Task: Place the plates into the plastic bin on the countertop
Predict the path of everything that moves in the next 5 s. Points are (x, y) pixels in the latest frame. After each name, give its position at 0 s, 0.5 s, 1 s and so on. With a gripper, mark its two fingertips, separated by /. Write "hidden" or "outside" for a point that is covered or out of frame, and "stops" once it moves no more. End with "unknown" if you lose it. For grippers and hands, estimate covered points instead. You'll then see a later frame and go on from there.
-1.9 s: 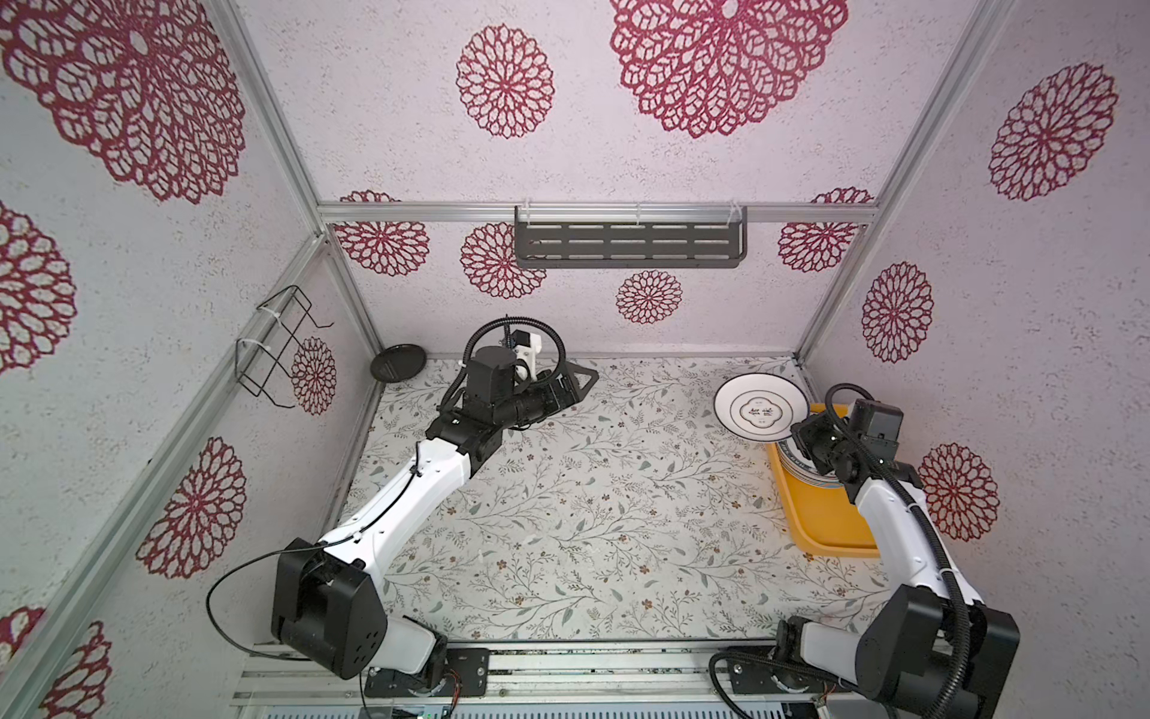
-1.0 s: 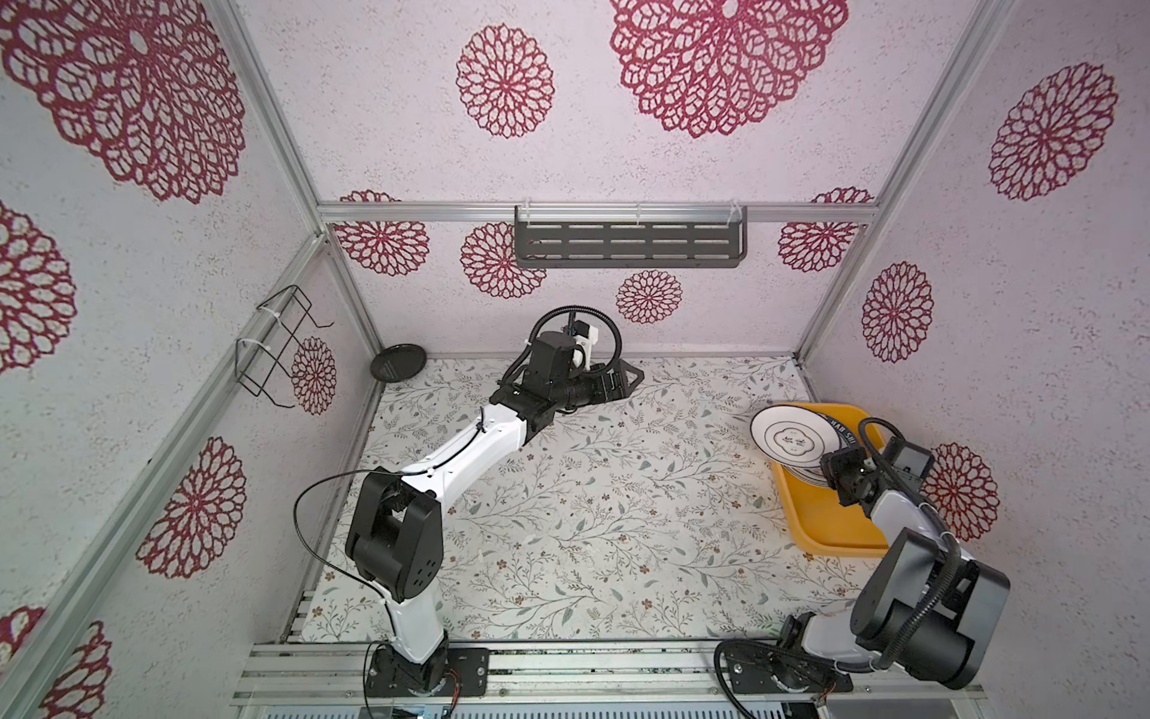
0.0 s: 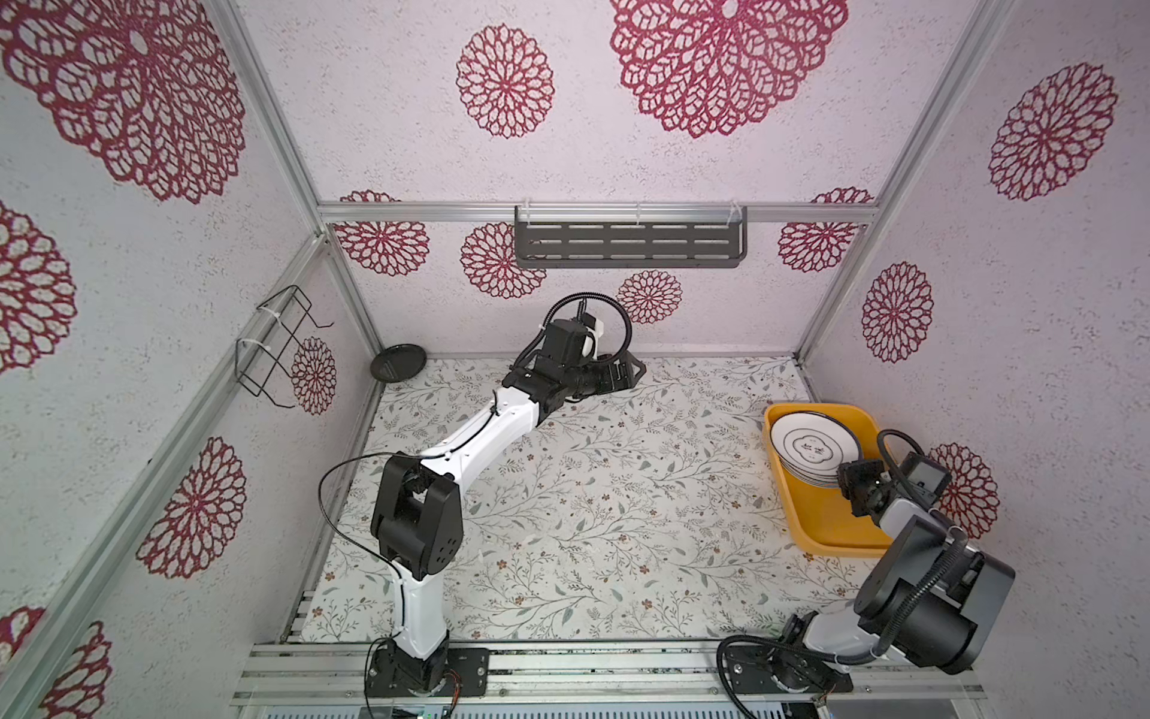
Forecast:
robot's left gripper: (609, 378)/(645, 369) (609, 377)/(645, 368) (602, 376)/(638, 365) (554, 403)/(589, 384) (485, 412)/(515, 383) (443, 423)/(466, 388) (425, 426)/(437, 388) (421, 416)/(424, 382) (402, 400)/(400, 372) (399, 387)/(396, 373) (400, 383)/(400, 381)
robot's right gripper: (841, 466)/(841, 467) (846, 468)/(846, 469) (845, 445)/(851, 474) (842, 419)/(856, 456) (791, 395)/(809, 426) (729, 375)/(749, 401) (684, 364)/(704, 388) (640, 354)/(658, 378) stops

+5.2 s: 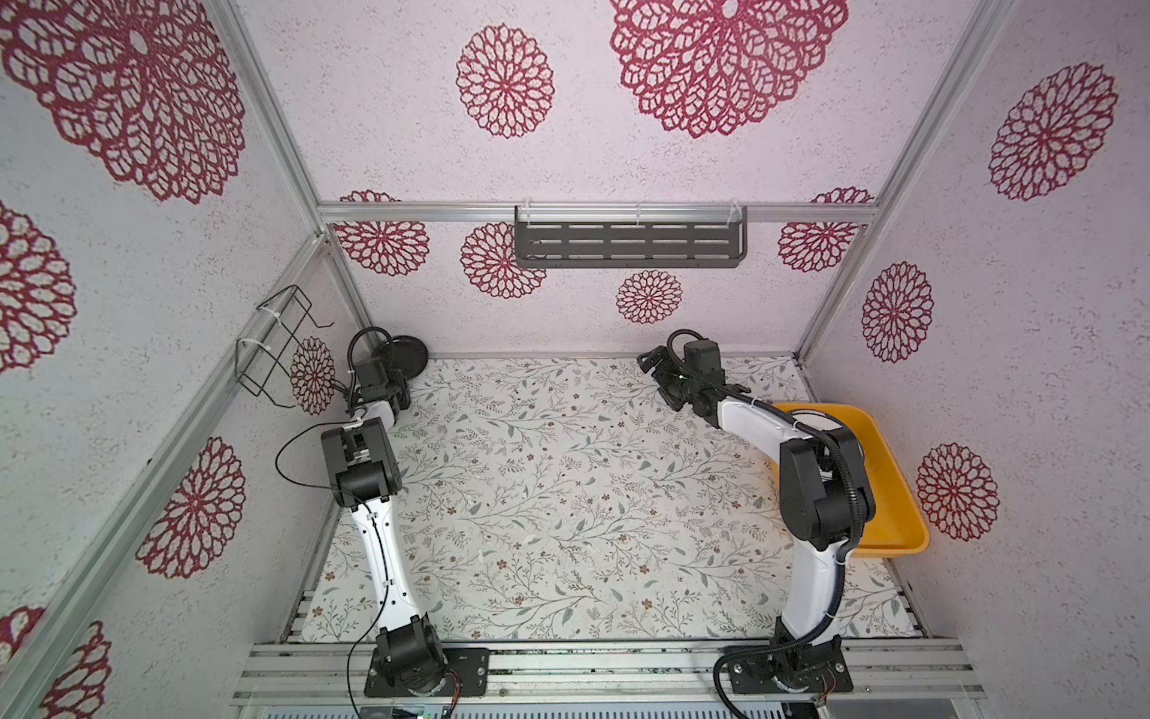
small black plate: (401, 358) (423, 366) (499, 383) (560, 395) (592, 399) (604, 399) (606, 398) (615, 397) (641, 389) (712, 384) (794, 411)
robot's left gripper: (402, 384)/(401, 382) (420, 389)/(420, 386) (492, 405)/(493, 403) (539, 413)/(540, 411) (579, 421)/(580, 419) (582, 411)/(584, 409) (582, 413)/(586, 407) (569, 399)/(587, 380) (563, 402)/(591, 384) (583, 384)/(617, 373) (584, 383)/(618, 374)
robot's right gripper: (642, 356)/(661, 382) (648, 373)/(669, 400) (663, 379)/(685, 406) (651, 381)/(670, 405) (628, 382)/(643, 397) (633, 395)/(640, 400) (635, 400)/(635, 400) (635, 400)/(636, 400) (666, 395)/(667, 396) (738, 390)/(739, 390) (827, 435)/(827, 436)

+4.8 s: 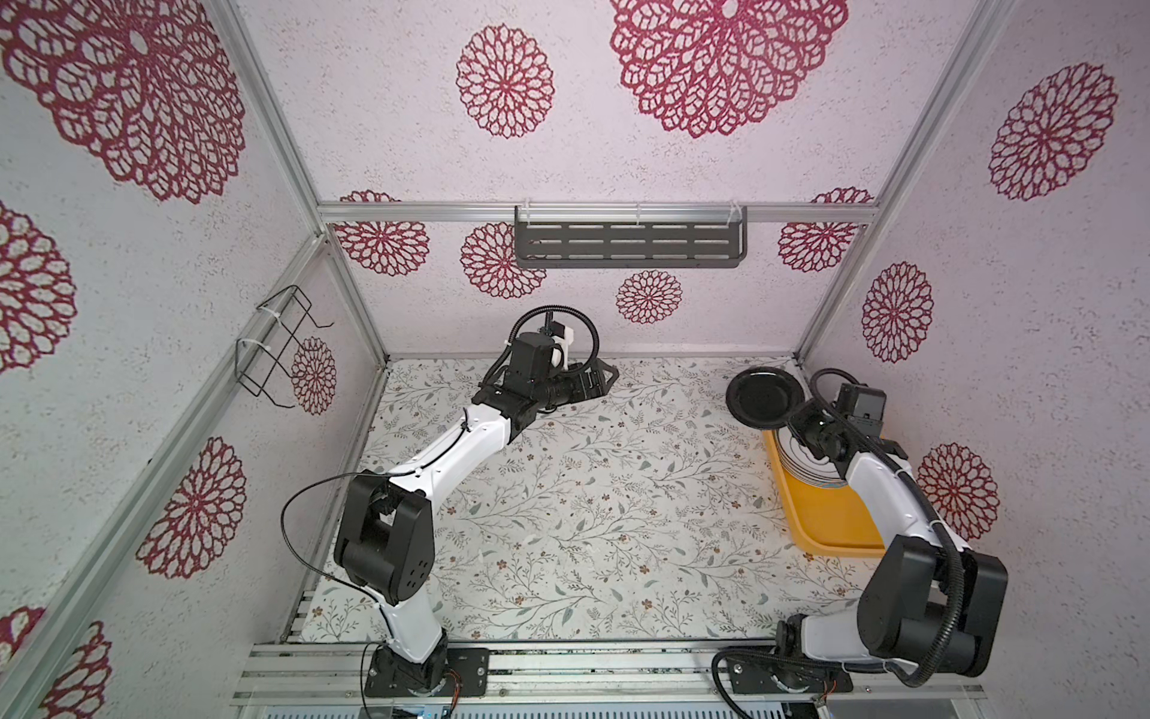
small black plate: (765, 397) (837, 431) (825, 438) stops
robot's left gripper: (584, 383)/(618, 374) (585, 380)/(619, 371) (582, 380)/(617, 370) (584, 375)/(619, 363) (586, 374)/(620, 363) (585, 370)/(620, 359) (553, 375)/(589, 362) (461, 384)/(499, 365) (394, 433)/(438, 413) (382, 469)/(428, 450) (377, 462)/(420, 443)
robot's right gripper: (790, 414)/(791, 415) (856, 452)/(856, 453) (840, 464)/(840, 465) (840, 454)/(843, 463) (842, 435)/(854, 466) (848, 420)/(866, 458) (800, 382)/(829, 412) (731, 361)/(770, 377) (708, 421)/(751, 429) (730, 445)/(776, 452) (744, 450)/(790, 458)

